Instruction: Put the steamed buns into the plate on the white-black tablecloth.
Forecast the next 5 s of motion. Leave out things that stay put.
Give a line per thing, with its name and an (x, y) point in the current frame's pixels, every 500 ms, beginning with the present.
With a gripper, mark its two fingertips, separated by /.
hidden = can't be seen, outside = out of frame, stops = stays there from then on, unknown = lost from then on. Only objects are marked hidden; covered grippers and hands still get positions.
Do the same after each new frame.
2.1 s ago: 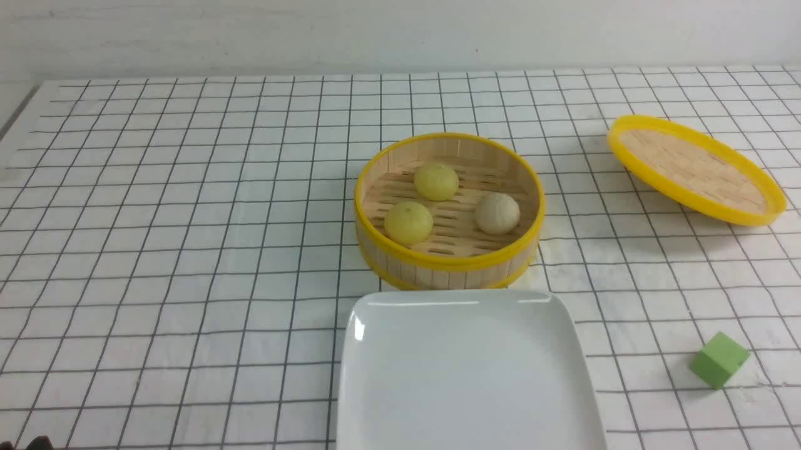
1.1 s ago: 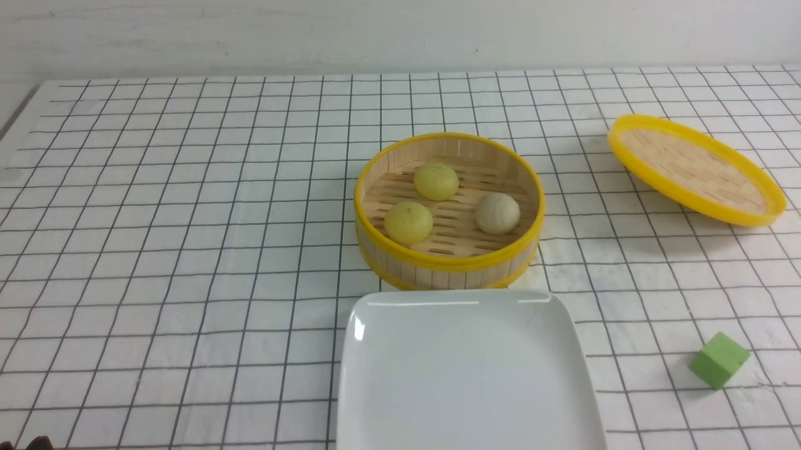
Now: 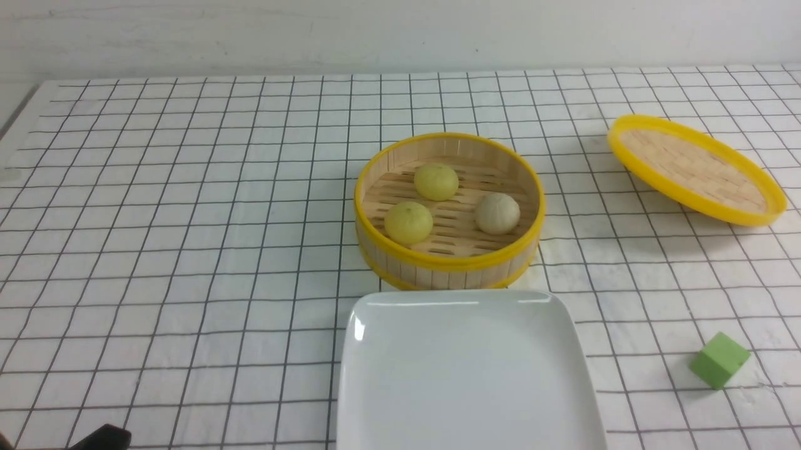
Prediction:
white steamed bun: (497, 212) (497, 212) (497, 212) (497, 212) (501, 207) (517, 210) (523, 324) (522, 355) (519, 365) stops
yellow steamed bun: (408, 222) (408, 222) (408, 222) (408, 222) (408, 222) (408, 222) (408, 222) (408, 222) (408, 222) (398, 242) (386, 266)
robot's left gripper: outside/(115, 436) (76, 410)/(78, 407) outside outside outside outside (92, 446)/(108, 440) (131, 314)/(154, 307) (361, 208)/(378, 208) (398, 219)/(431, 223) (403, 172)/(405, 172)
robot's right gripper: outside outside (702, 371)/(704, 370) (519, 226)/(532, 222) (481, 224)/(508, 212) (545, 195)/(548, 194) (515, 352)/(538, 340) (704, 292)/(709, 290) outside (784, 381)/(786, 381) (783, 384)/(786, 382)

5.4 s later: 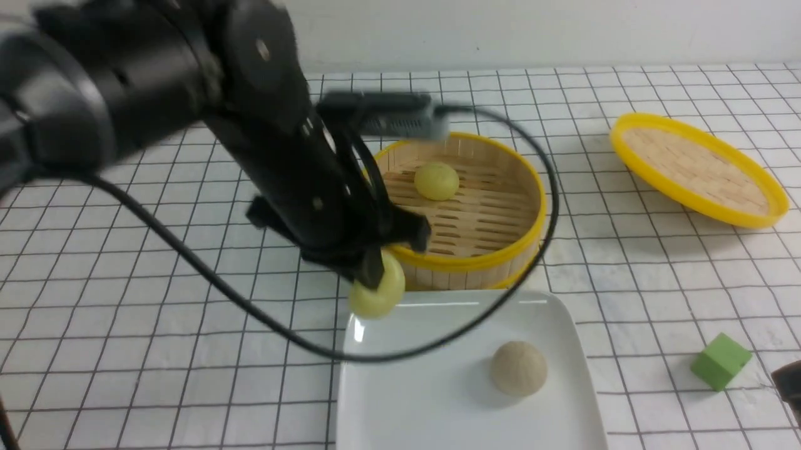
yellow steamed bun: (376, 285) (400, 326) (419, 359) stops
yellow steamed bun: (436, 181) (436, 181) (436, 181) (435, 183) (431, 140) (417, 128) (390, 446) (401, 439) (392, 445) stops
robot's left gripper: (374, 281)/(378, 282) (397, 314)/(441, 322) (443, 149)/(445, 149) (411, 161)/(450, 165) (431, 138)/(433, 139) (393, 134)/(396, 134) (402, 439)/(405, 440) (400, 427)/(426, 437) (368, 360)/(416, 379) (371, 366)/(371, 366) (367, 365)/(367, 365)
robot's right gripper: (781, 386)/(785, 385) (777, 388)/(782, 386) (777, 388)/(782, 386) (771, 388)/(778, 386) (768, 392)/(777, 388) (767, 395)/(778, 391) (764, 391)/(776, 387) outside outside outside outside

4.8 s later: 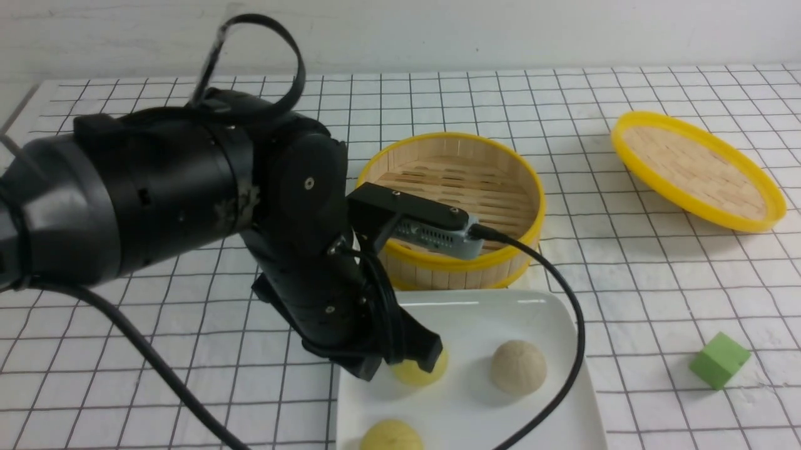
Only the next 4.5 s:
robot's left gripper: (370, 366)/(370, 366) (366, 364)/(367, 364) (326, 305)/(326, 305) (90, 349)/(90, 349) (181, 340)/(182, 340) (183, 368)/(185, 368) (59, 425)/(64, 425) outside outside outside

